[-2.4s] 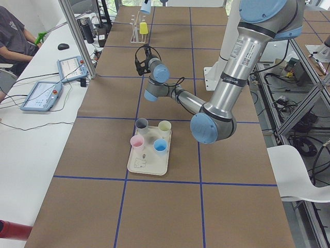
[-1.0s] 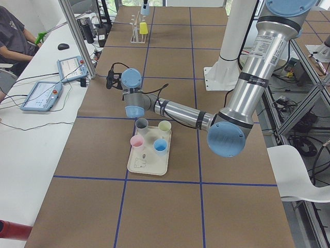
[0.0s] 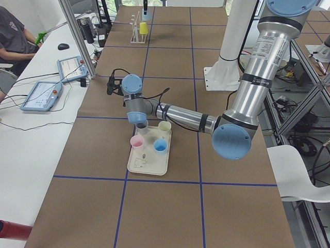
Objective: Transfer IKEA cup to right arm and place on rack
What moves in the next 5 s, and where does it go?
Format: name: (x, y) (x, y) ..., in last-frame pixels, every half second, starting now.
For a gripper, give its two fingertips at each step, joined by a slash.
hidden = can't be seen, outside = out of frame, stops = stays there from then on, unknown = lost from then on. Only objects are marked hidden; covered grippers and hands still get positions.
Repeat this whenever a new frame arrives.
light blue cup: (146, 15) (145, 16) (144, 17) (144, 18) (143, 18) (143, 20) (143, 21) stops
robot's left gripper: (126, 101)/(128, 86) (126, 102)/(128, 87) (126, 102)/(128, 87) (126, 101)/(129, 86) (126, 101)/(129, 86) (126, 102)/(128, 87) (123, 109)/(127, 94) (121, 132)/(128, 117) (130, 147)/(135, 132) (137, 151)/(141, 136) (144, 156)/(147, 141)
robot's right gripper: (146, 15)/(146, 12) (144, 17)/(144, 13) (143, 18)/(142, 14) (143, 19)/(142, 16) (143, 20)/(142, 17) (141, 20)/(141, 16) (141, 19)/(140, 14) (141, 18)/(142, 13) (142, 18)/(142, 14) stops

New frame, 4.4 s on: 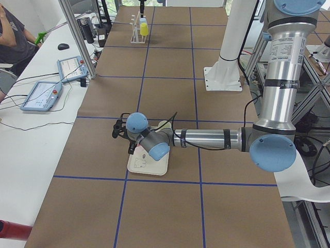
blue cup: hidden hidden (160, 147) (160, 147) (160, 147) (160, 147) (159, 145) (157, 138) (152, 124) (145, 107) hidden
robot's left gripper: (134, 150)/(139, 135) (142, 155)/(146, 139) (151, 157)/(154, 142) (157, 161)/(160, 146) (157, 159)/(160, 145) (160, 159)/(162, 147) (160, 155)/(161, 151) (158, 144)/(158, 144) (152, 128)/(152, 128) (147, 101)/(147, 101) (153, 76)/(153, 76)
robot's right gripper: (143, 19)/(143, 15) (143, 20)/(144, 16) (144, 20)/(144, 16) (144, 20)/(144, 16) (144, 20)/(144, 16) (144, 20)/(145, 16) (144, 20)/(145, 16) (144, 20)/(144, 16) (145, 21)/(146, 17) (149, 23)/(151, 22) (155, 27)/(158, 29)

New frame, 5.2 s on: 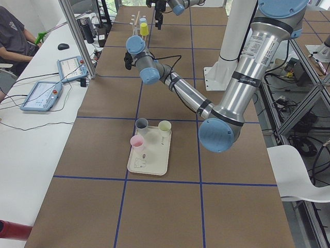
blue cup: hidden hidden (156, 39) (159, 34) (162, 30) (163, 29) (162, 28) (161, 28) (159, 27) (148, 20) (143, 13)
robot's left gripper: (152, 69)/(152, 69) (150, 56)/(150, 55) (158, 44)/(158, 44) (160, 40)/(160, 40) (165, 36)/(165, 36) (166, 33)/(166, 33) (166, 33)/(166, 33) (166, 37)/(163, 30) (155, 50)/(150, 38) (140, 65)/(137, 51) (132, 74)/(130, 58)
robot's right gripper: (158, 28)/(161, 31) (163, 26)/(165, 31) (164, 24)/(166, 31) (163, 24)/(166, 33) (161, 20)/(164, 31) (162, 19)/(165, 32) (162, 22)/(165, 31) (162, 22)/(164, 31) (158, 22)/(160, 30) (150, 19)/(150, 23) (143, 9)/(144, 9)

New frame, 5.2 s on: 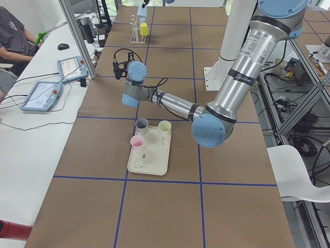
blue cup: (142, 10) (143, 10) (145, 10) (145, 11) (144, 13) (145, 18) stops
robot's left gripper: (131, 74)/(128, 59) (129, 75)/(127, 60) (129, 75)/(127, 60) (129, 75)/(127, 60) (129, 76)/(127, 60) (129, 76)/(127, 60) (125, 88)/(125, 72) (115, 113)/(119, 98) (110, 134)/(116, 121) (117, 153)/(122, 140) (128, 154)/(132, 143)
robot's right gripper: (144, 7)/(144, 6) (147, 7)/(146, 4) (146, 9)/(145, 6) (144, 11)/(144, 8) (144, 13)/(144, 10) (145, 15)/(144, 11) (143, 15)/(142, 11) (142, 16)/(143, 12) (144, 18)/(145, 14) stops

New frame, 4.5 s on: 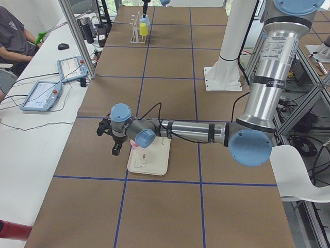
pink cup: (137, 143) (137, 143) (137, 143) (136, 140) (132, 124) (128, 112) hidden hidden hidden (153, 31) (155, 26)
robot's left gripper: (117, 153)/(122, 140) (128, 154)/(132, 143) (132, 154)/(136, 144) (138, 147)/(139, 145) (132, 137)/(132, 137) (128, 108)/(128, 107) (139, 76)/(139, 75) (143, 57)/(143, 56) (149, 46)/(149, 45) (155, 36)/(155, 35) (158, 30)/(158, 30)
robot's right gripper: (145, 19)/(146, 16) (145, 19)/(146, 16) (146, 19)/(146, 16) (146, 19)/(146, 16) (145, 18)/(146, 15) (144, 16)/(146, 15) (145, 20)/(147, 21) (147, 20)/(150, 23) (150, 21)/(152, 25) (152, 16)/(155, 24) (156, 14)/(161, 25)

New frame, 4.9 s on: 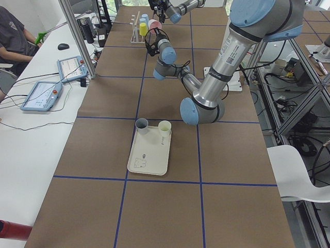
pink cup: (155, 26) (160, 24) (164, 22) (164, 21) (165, 21) (159, 21) (148, 21) (139, 19) (134, 15) (130, 12) (129, 14)
robot's left gripper: (158, 31)/(157, 30) (162, 28)/(162, 27) (167, 26)/(167, 26) (168, 26)/(168, 26) (169, 28)/(166, 24) (166, 38)/(160, 28) (154, 46)/(150, 35) (149, 55)/(145, 43) (148, 57)/(144, 45) stops
robot's right gripper: (156, 14)/(160, 25) (158, 14)/(162, 25) (160, 14)/(164, 26) (161, 15)/(166, 27) (162, 17)/(165, 26) (160, 16)/(163, 25) (146, 18)/(147, 25) (136, 15)/(137, 19) (132, 12)/(132, 12) (130, 11)/(129, 9) (128, 13)/(128, 10)

